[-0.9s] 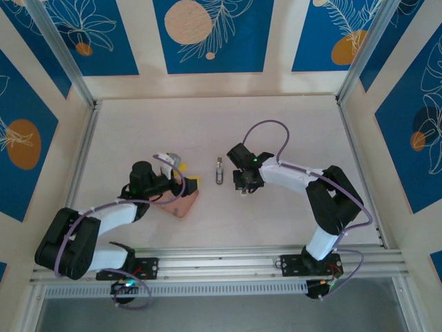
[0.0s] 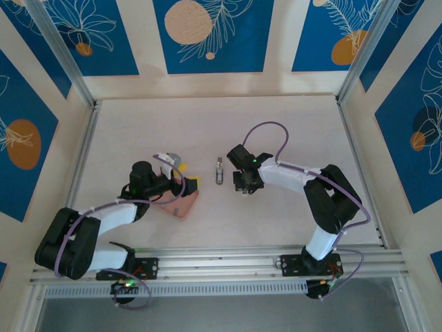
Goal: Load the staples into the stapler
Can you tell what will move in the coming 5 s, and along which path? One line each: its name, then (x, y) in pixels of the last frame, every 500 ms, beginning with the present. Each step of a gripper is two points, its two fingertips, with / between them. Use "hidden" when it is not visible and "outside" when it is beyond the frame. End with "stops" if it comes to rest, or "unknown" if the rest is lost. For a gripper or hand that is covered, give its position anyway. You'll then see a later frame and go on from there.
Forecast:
robot's left gripper: (188, 167)/(200, 178) (188, 167)/(200, 178) (189, 167)/(201, 178) (204, 156)/(215, 168) (236, 158)/(245, 171) (242, 165)/(251, 176) (243, 170)/(250, 182) (246, 182)/(250, 195) (241, 177)/(245, 190) (228, 162)/(235, 175) (218, 148)/(229, 157)
robot's right gripper: (243, 185)/(246, 185) (242, 185)/(248, 184) (246, 180)/(253, 181) (253, 180)/(258, 183) (259, 183)/(264, 187) (261, 191)/(266, 195) (261, 191)/(266, 195) (260, 190)/(265, 194) (252, 185)/(256, 188) (243, 188)/(245, 189) (240, 185)/(244, 187)

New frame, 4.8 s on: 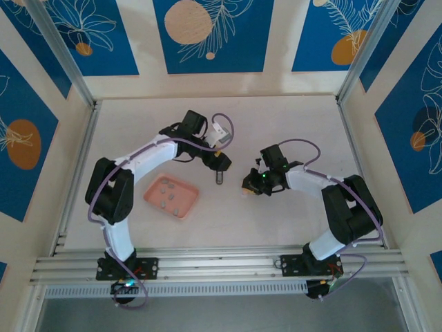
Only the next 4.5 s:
pink tray with staples: (171, 196) (171, 196) (171, 196) (171, 196) (171, 196) (171, 196) (174, 192) (180, 184) (185, 176) (188, 171)
robot's left gripper: (221, 154)/(231, 165) (222, 151)/(231, 159) (225, 164)/(230, 173) (209, 167)/(217, 176) (185, 157)/(199, 164) (178, 174)/(192, 177) (179, 190)/(194, 191) (196, 163)/(210, 164) (152, 134)/(177, 141) (130, 167)/(155, 169)
robot's right gripper: (243, 188)/(245, 189) (239, 177)/(244, 180) (241, 178)/(247, 181) (227, 167)/(231, 169) (216, 174)/(218, 175) (220, 157)/(227, 159) (276, 153)/(285, 158) (295, 155)/(309, 164) (299, 151)/(320, 159) (275, 158)/(297, 157)

